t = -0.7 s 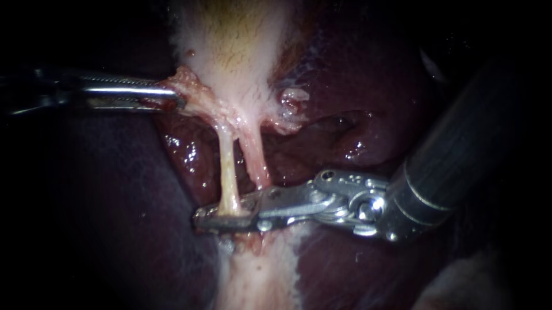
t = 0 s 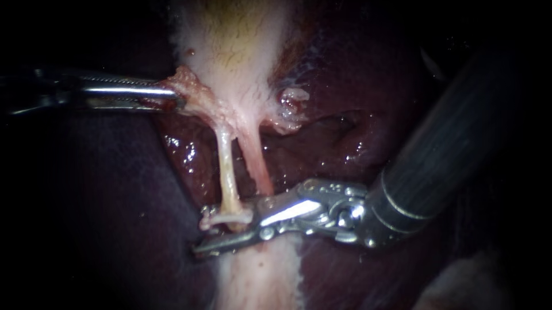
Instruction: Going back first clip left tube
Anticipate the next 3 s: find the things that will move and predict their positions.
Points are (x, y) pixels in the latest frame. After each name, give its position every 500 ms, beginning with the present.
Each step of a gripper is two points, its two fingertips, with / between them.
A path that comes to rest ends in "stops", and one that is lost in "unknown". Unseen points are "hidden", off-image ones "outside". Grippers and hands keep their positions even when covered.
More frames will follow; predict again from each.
white surgical clip: (227, 218) (238, 197) (238, 198) (238, 199) (237, 200) (241, 202) (246, 206)
gallbladder with two tubes: (235, 79) (235, 79) (235, 79) (235, 79) (235, 79) (239, 81) (246, 84)
left gripper: (183, 97)/(179, 108) (183, 97)/(179, 108) (182, 98)/(179, 108) (182, 98)/(179, 108) (182, 98)/(179, 108) (195, 104)/(190, 114) (211, 113)/(206, 122)
right gripper: (204, 210)/(191, 251) (217, 190)/(208, 228) (236, 181)/(224, 224) (281, 167)/(273, 214) (324, 155)/(323, 205) (337, 153)/(338, 204) (337, 153)/(338, 204)

